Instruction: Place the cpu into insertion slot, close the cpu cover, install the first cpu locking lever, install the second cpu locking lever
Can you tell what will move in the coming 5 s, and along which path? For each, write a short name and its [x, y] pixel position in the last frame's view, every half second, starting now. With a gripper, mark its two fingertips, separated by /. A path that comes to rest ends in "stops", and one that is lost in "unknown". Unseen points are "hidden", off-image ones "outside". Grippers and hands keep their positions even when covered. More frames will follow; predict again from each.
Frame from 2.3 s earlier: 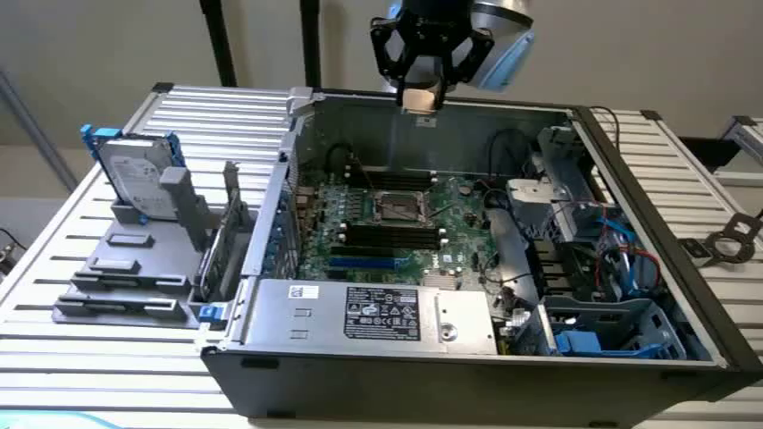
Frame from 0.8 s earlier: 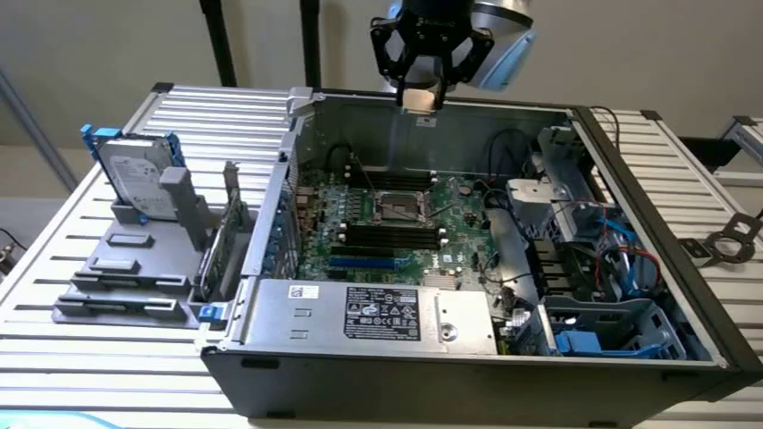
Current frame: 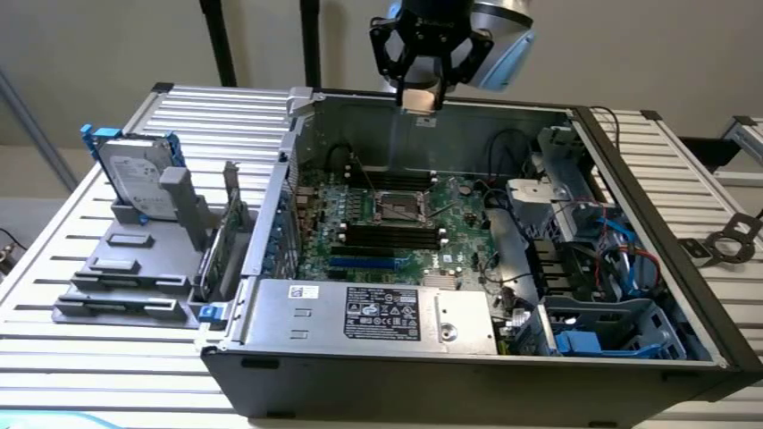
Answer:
square silver CPU: [418, 102] [418, 103] [419, 104] [419, 105] [420, 107] [420, 110] [420, 113] [420, 116] [420, 119] stops
gripper: [433, 110]/[400, 107] [434, 112]/[401, 107] [434, 113]/[402, 108] [434, 115]/[402, 108] [435, 117]/[403, 109] [435, 121]/[404, 111] [435, 125]/[406, 114] [435, 128]/[407, 116] [434, 131]/[408, 118] stops

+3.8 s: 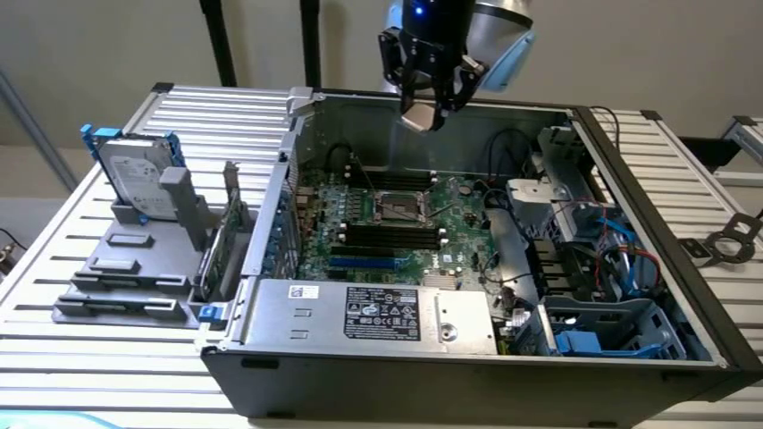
square silver CPU: [420, 118] [420, 121] [420, 123] [420, 126] [420, 129] [421, 132] [421, 135] [422, 138] [423, 141] [423, 144] [423, 148]
gripper: [434, 130]/[407, 117] [434, 133]/[409, 119] [433, 136]/[410, 121] [432, 139]/[411, 123] [431, 142]/[413, 125] [430, 145]/[414, 127] [429, 148]/[415, 129] [428, 151]/[417, 132] [426, 154]/[418, 135] [424, 159]/[419, 139] [423, 162]/[419, 142]

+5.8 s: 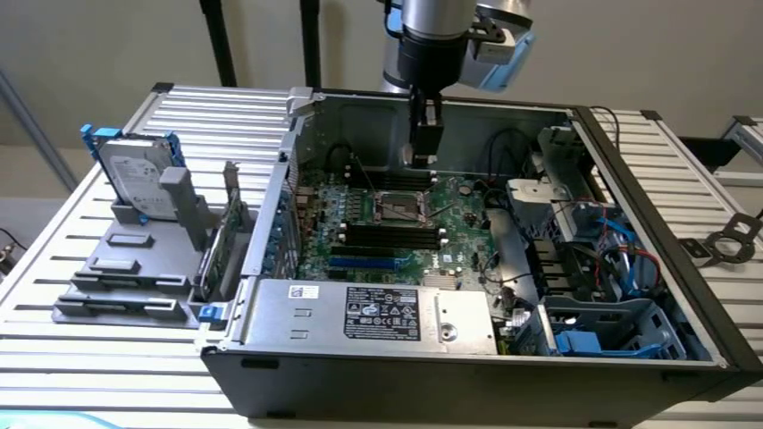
square silver CPU: [420, 155] [416, 159] [413, 162] [410, 167] [406, 172] [404, 176] [403, 180] [403, 182] [403, 185] stops
gripper: [419, 169]/[416, 149] [415, 173]/[413, 153] [412, 176]/[410, 156] [410, 179]/[409, 159] [405, 183]/[405, 163] [403, 188]/[403, 168] [402, 192]/[402, 172] [402, 192]/[402, 172] [402, 196]/[402, 175] [402, 200]/[402, 180] [402, 203]/[403, 182]

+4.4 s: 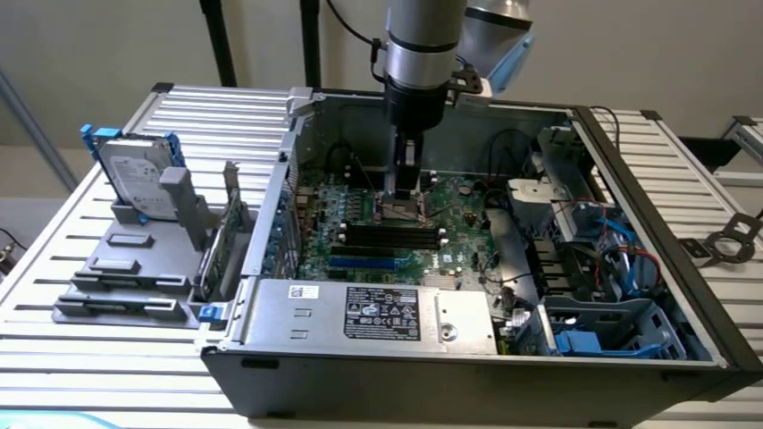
square silver CPU: [403, 187] [403, 190] [402, 193] [402, 195] [402, 198] [402, 200] stops
gripper: [402, 199]/[402, 179] [402, 202]/[403, 182] [402, 205]/[403, 184] [402, 208]/[403, 188] [402, 212]/[402, 192] [401, 214]/[401, 194] stops

